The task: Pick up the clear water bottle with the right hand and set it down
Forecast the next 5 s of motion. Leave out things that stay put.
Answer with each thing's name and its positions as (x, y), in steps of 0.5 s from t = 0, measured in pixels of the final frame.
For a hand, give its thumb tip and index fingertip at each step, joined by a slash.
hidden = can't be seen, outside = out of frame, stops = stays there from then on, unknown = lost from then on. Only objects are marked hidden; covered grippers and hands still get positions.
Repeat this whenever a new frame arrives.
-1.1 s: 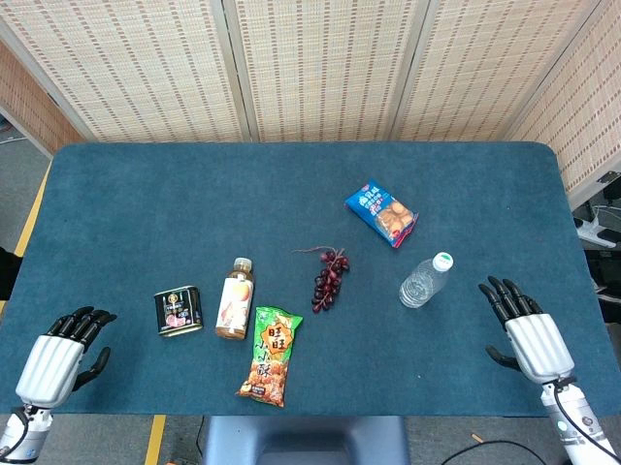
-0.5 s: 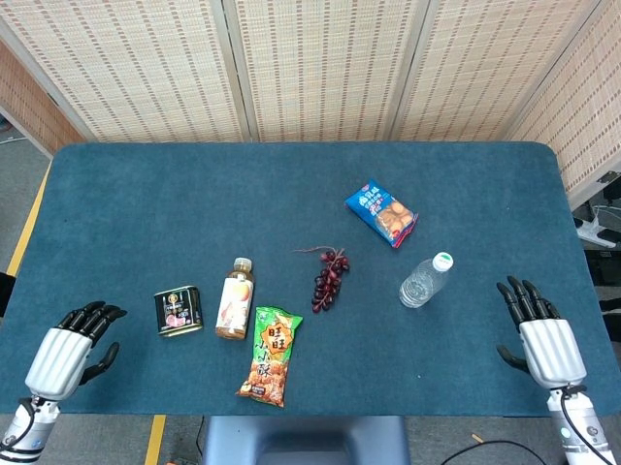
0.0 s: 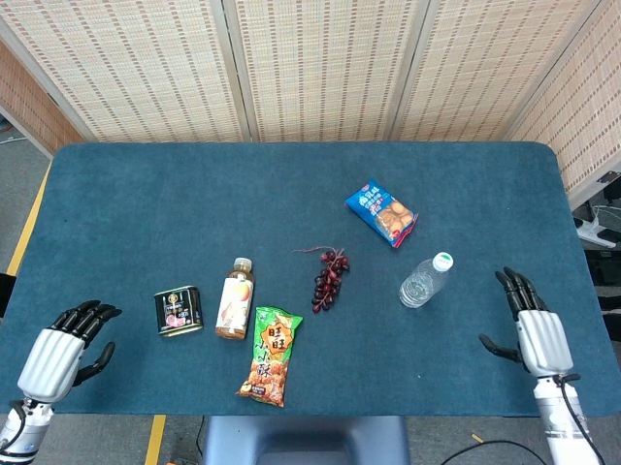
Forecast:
clear water bottle: (425, 281) (425, 281) (425, 281) (429, 279) (436, 275) (428, 279) (401, 294) (428, 283) (413, 299) (402, 299) (410, 289)
right robot hand: (480, 336)/(496, 273) (448, 320)/(465, 258) (423, 305)/(439, 246) (418, 296)/(428, 246) (423, 290)/(424, 252) (415, 293)/(414, 260) (394, 305)/(392, 277) (422, 298)/(415, 263) (407, 314)/(396, 280) (399, 309)/(393, 281) (401, 300)/(401, 270)

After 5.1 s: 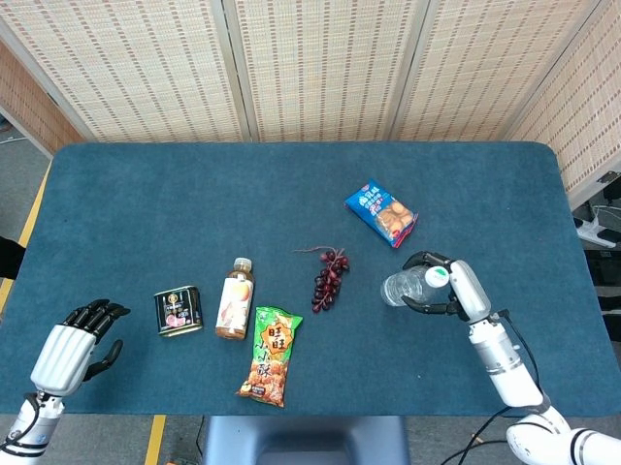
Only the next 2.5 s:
clear water bottle: (412, 286) (416, 290) (419, 294) (421, 286) (430, 284) (442, 281)
right robot hand: (402, 297)/(404, 267) (407, 301)/(407, 271) (409, 306)/(410, 275) (411, 298)/(413, 262) (423, 297)/(428, 245) (439, 294)/(447, 234)

